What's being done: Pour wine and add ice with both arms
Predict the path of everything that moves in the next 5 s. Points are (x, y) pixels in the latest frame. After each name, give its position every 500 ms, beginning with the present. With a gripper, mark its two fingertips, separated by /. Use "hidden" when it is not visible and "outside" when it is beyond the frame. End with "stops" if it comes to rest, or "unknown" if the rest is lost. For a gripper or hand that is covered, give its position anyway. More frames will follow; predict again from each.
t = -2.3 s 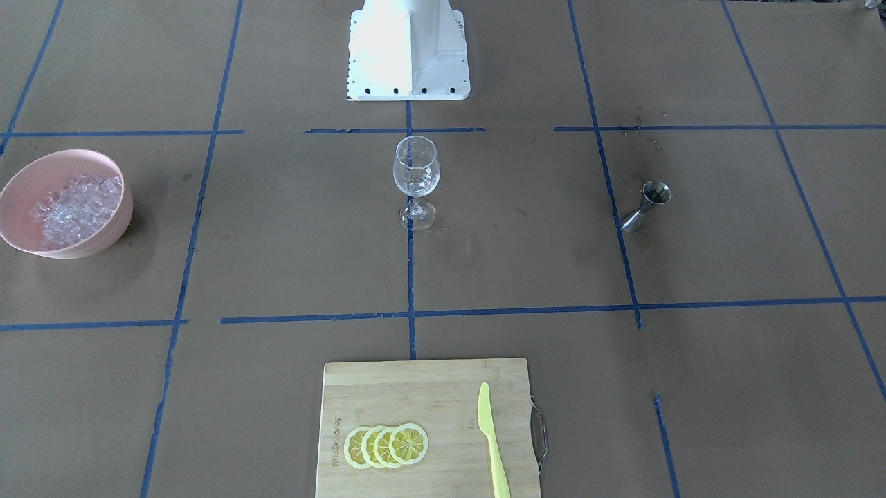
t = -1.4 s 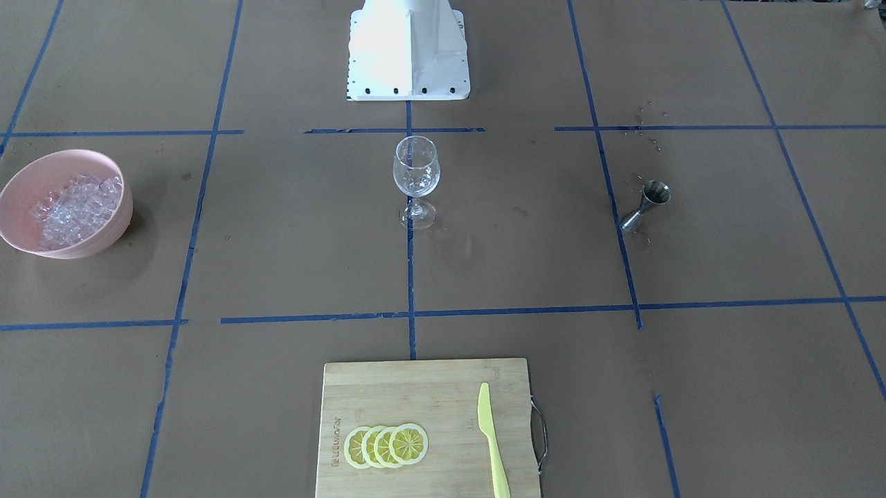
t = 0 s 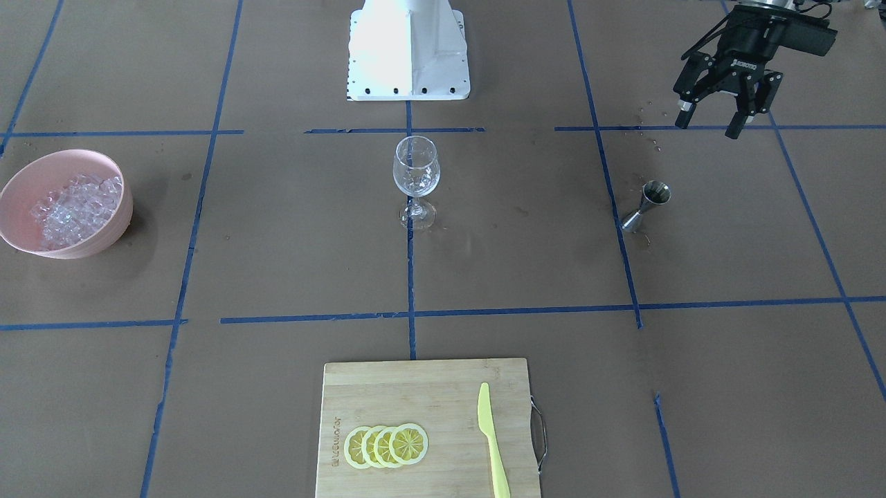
robot's left gripper: (731, 138)/(684, 129) (690, 139)/(644, 136) (672, 156)/(628, 155) (665, 177)/(621, 178) (654, 194)/(610, 196) (656, 199)/(611, 203) (660, 205)/(615, 209) (663, 211)/(618, 216) (662, 217)/(622, 222) (656, 221)/(628, 225) (654, 222)/(634, 225)

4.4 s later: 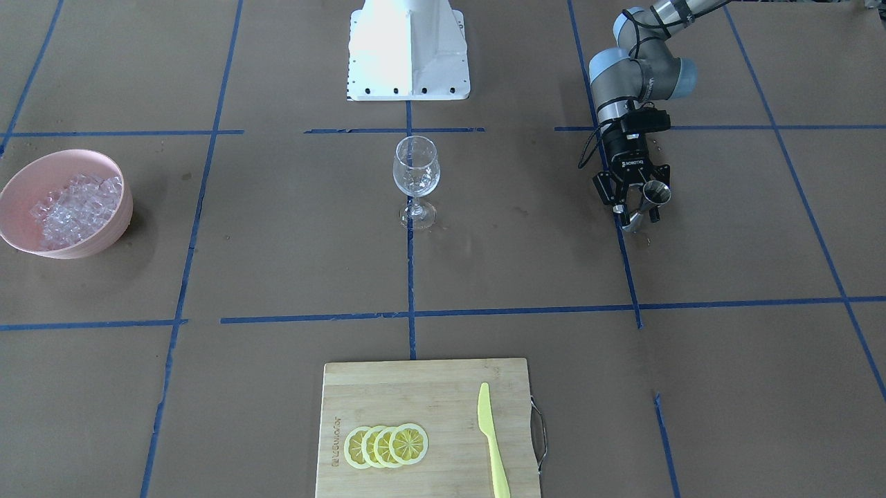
steel jigger: (647, 205) (647, 205) (646, 204) (644, 199) (636, 188) (619, 175) (586, 165) (553, 154) (525, 149) (497, 144) (475, 139)
robot's left gripper: (656, 221)/(628, 225) (654, 222)/(633, 225) (655, 223)/(639, 224) (649, 220)/(639, 221) (638, 212)/(627, 213) (627, 203)/(615, 203) (593, 198)/(579, 196) (560, 185)/(546, 184) (517, 170)/(503, 169) (496, 166)/(483, 166) (488, 170)/(476, 171)

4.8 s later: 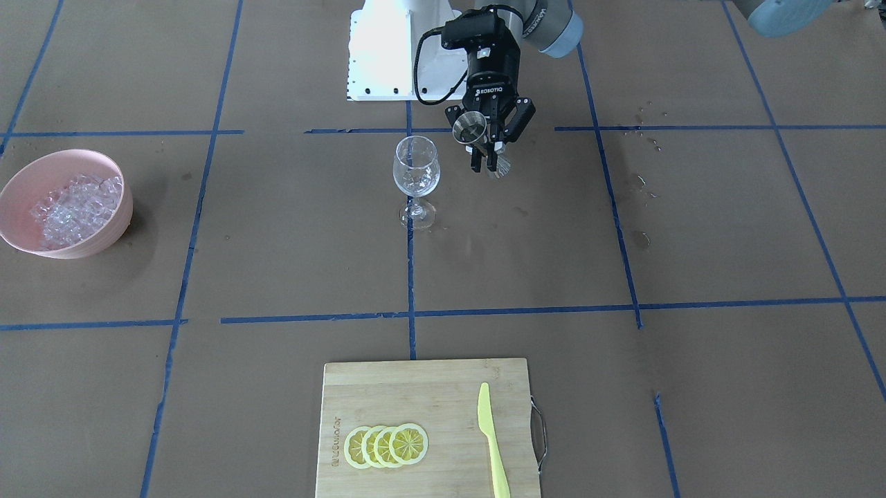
steel jigger: (479, 141) (467, 134) (459, 128) (459, 124) (458, 119) (462, 115) (467, 108) (473, 102) (480, 99) (504, 105) (549, 126)
robot's left gripper: (491, 170)/(479, 170) (479, 166)/(467, 167) (470, 150)/(459, 152) (467, 141)/(458, 144) (465, 137)/(458, 142) (471, 132)/(466, 139) (476, 123)/(474, 131) (480, 118)/(478, 126) (485, 113)/(482, 122) (503, 116)/(498, 125) (547, 137)/(542, 146)

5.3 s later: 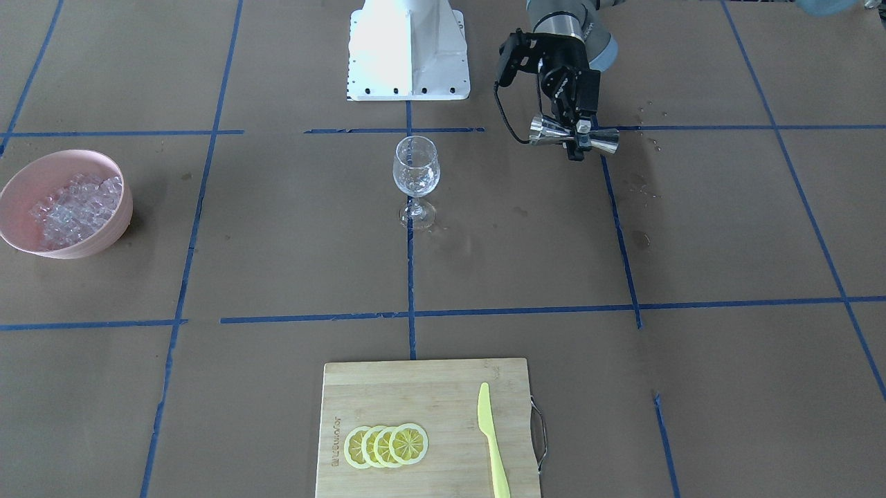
steel jigger: (572, 136) (635, 138) (670, 137) (685, 136) (689, 136) (693, 136) (695, 139) (687, 155) (679, 164) (671, 168) (664, 174)
clear ice cube: (57, 206) (57, 206) (57, 206) (57, 206) (57, 206) (57, 206) (55, 205) (49, 197) (43, 189) (39, 181) (27, 168)
robot's left gripper: (583, 150)/(577, 158) (653, 153)/(646, 161) (692, 150)/(684, 158) (698, 149)/(689, 157) (697, 149)/(688, 157) (700, 149)/(690, 157) (715, 148)/(706, 156) (706, 170)/(695, 175) (687, 189)/(674, 190) (676, 194)/(663, 194) (650, 206)/(639, 205)
robot's right gripper: outside (47, 219)/outside (74, 221)/(23, 221) (80, 218)/(34, 218) (83, 215)/(43, 215) (74, 216)/(61, 216) (69, 204)/(56, 204) (61, 196)/(48, 196) (59, 193)/(46, 194) (56, 184)/(43, 185) (24, 156)/(10, 159)

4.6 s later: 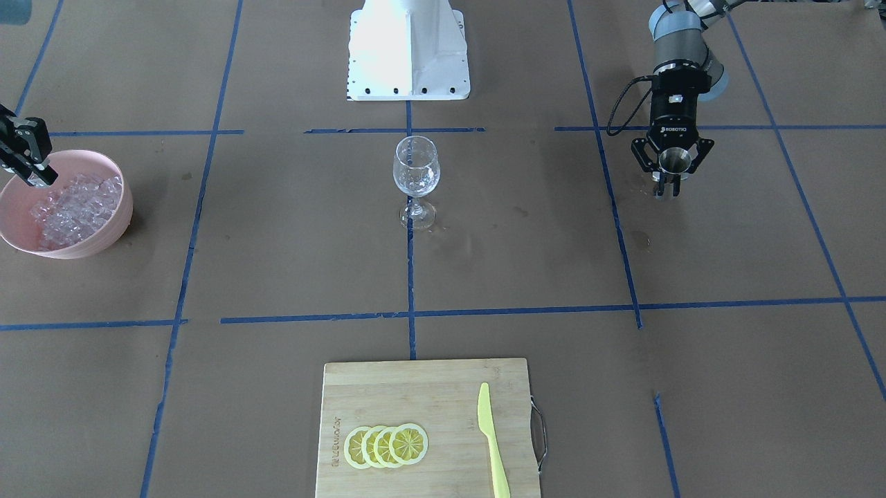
steel jigger: (670, 169) (663, 175) (656, 181) (651, 186) (650, 187) (650, 188) (652, 189) (653, 190) stops
clear ice cube: (39, 180) (25, 167) (12, 154) (2, 144) (2, 146) (12, 145) (44, 138) (80, 134) (124, 134) (168, 134) (208, 134)
robot's left gripper: (674, 195)/(662, 194) (649, 207)/(638, 206) (652, 209)/(641, 208) (649, 210)/(638, 209) (646, 211)/(636, 209) (647, 211)/(636, 209) (650, 212)/(639, 210) (650, 213)/(640, 211) stops
robot's right gripper: (54, 181)/(41, 183) (20, 153)/(6, 156) (13, 144)/(0, 148) (13, 144)/outside (13, 144)/outside (29, 142)/(16, 147) (62, 134)/(50, 140) (97, 130)/(85, 137) (149, 125)/(138, 132) (201, 129)/(189, 136) (243, 129)/(231, 136)

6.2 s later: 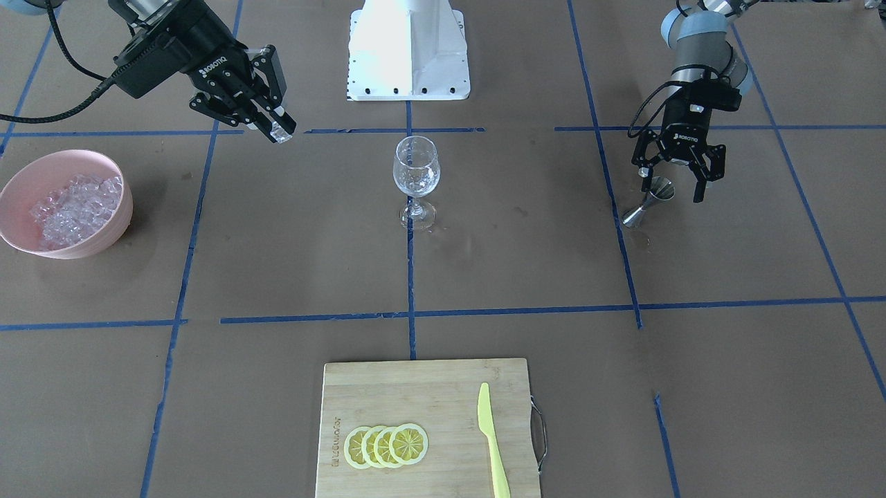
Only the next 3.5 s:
clear ice cube: (280, 134) (301, 134) (322, 134) (348, 134) (378, 132) (408, 132) (411, 152) (414, 172)
robot's left gripper: (696, 202)/(647, 192) (682, 194)/(635, 180) (686, 178)/(637, 161) (725, 190)/(672, 173) (779, 210)/(718, 194) (795, 218)/(732, 202) (800, 221)/(737, 206) (802, 222)/(739, 208)
robot's right gripper: (292, 131)/(280, 138) (294, 132)/(281, 139) (315, 132)/(303, 138) (375, 130)/(362, 136) (408, 133)/(395, 139) (418, 128)/(405, 134) (430, 123)/(408, 133) (435, 120)/(388, 139)

